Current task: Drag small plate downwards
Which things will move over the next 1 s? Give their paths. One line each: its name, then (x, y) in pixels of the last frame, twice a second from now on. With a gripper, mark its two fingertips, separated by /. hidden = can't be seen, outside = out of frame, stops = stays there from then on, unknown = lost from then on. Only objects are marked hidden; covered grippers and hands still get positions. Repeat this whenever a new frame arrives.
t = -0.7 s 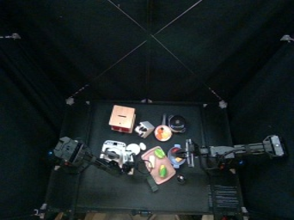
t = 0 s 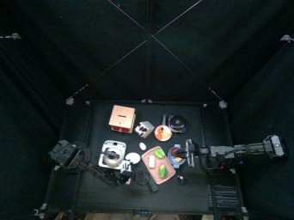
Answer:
small white plate: (133, 158) (131, 164) (132, 169)
left gripper: (131, 163)/(132, 163) (131, 170)/(132, 170) (133, 173)/(134, 173)

